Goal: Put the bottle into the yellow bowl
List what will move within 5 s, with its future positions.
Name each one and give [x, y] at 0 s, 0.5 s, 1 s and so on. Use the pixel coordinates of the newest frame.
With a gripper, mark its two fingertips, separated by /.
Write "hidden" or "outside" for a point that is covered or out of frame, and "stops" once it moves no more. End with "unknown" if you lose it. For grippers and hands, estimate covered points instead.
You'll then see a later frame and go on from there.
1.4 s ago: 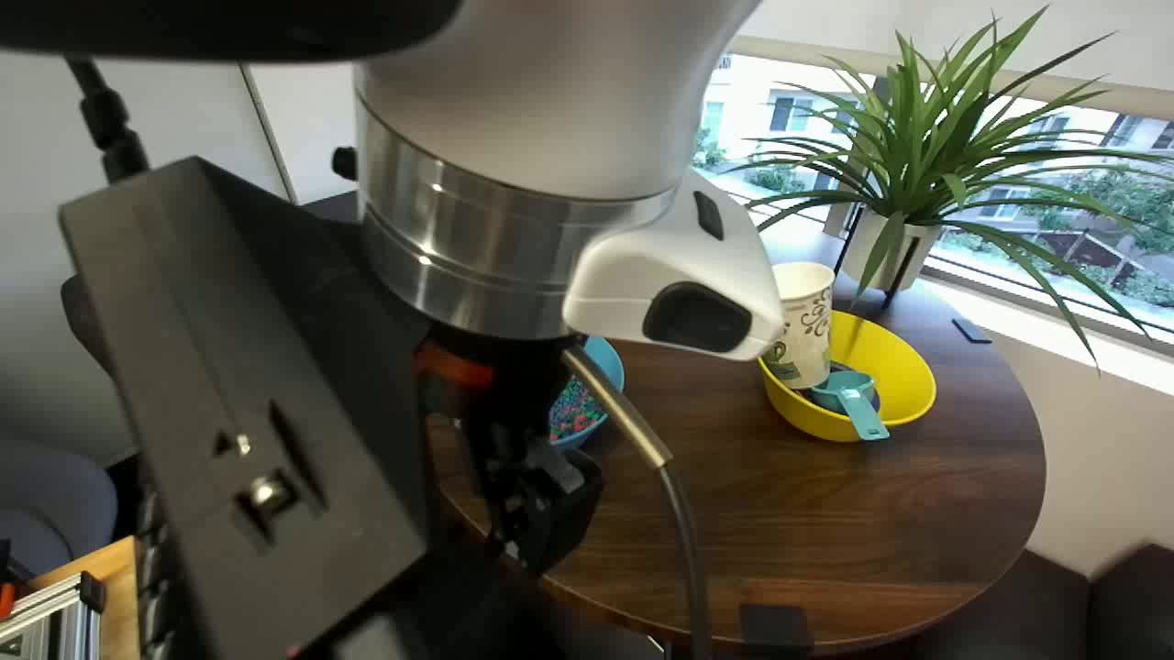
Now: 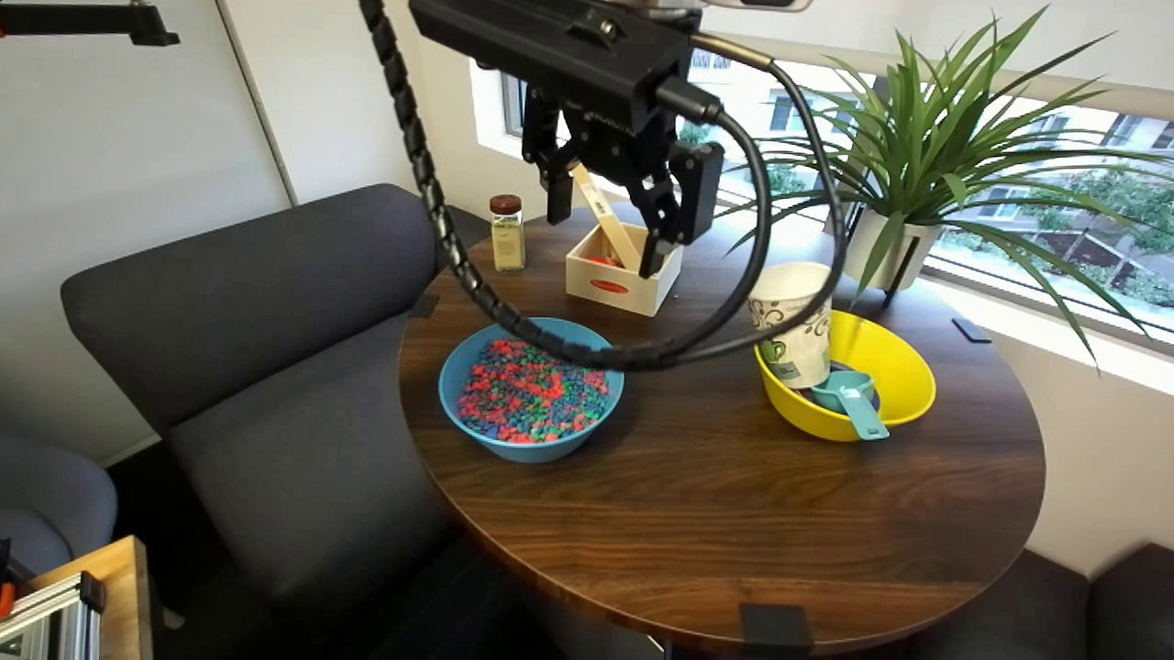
gripper: [648, 277]/[562, 229] [648, 239]/[563, 204] [649, 236]/[564, 201] [494, 203]/[413, 170] [410, 124]/[338, 107] [453, 142]/[390, 145] [472, 156]/[409, 158] [534, 171]/[475, 177] [521, 209]/[461, 211] [524, 217]/[465, 218] [525, 232]/[481, 235]

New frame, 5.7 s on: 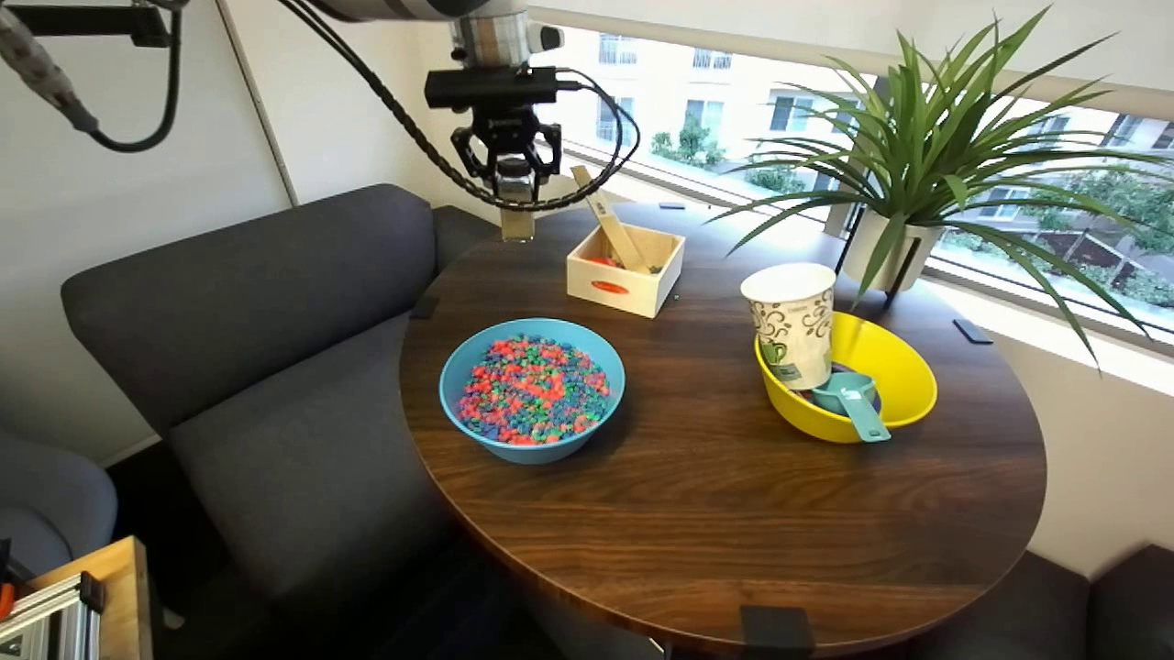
spice bottle with brown cap: [516, 200] [568, 174] [687, 179] [827, 188] [888, 209] [903, 264] [907, 341] [876, 361] [827, 347] [817, 357] [818, 363]
patterned paper cup: [791, 325] [791, 325] [791, 325] [791, 325] [791, 325] [791, 325] [791, 325] [794, 325] [778, 308] [773, 296] [772, 282]
gripper: [538, 200]/[505, 203] [569, 168]/[532, 166] [714, 184]/[674, 181] [856, 203]/[809, 197] [968, 197]/[914, 191] [974, 238]/[921, 230] [943, 347]/[893, 331] [914, 378]/[864, 356] [858, 361]/[811, 340] [847, 376]/[802, 354] [857, 378]/[799, 348]

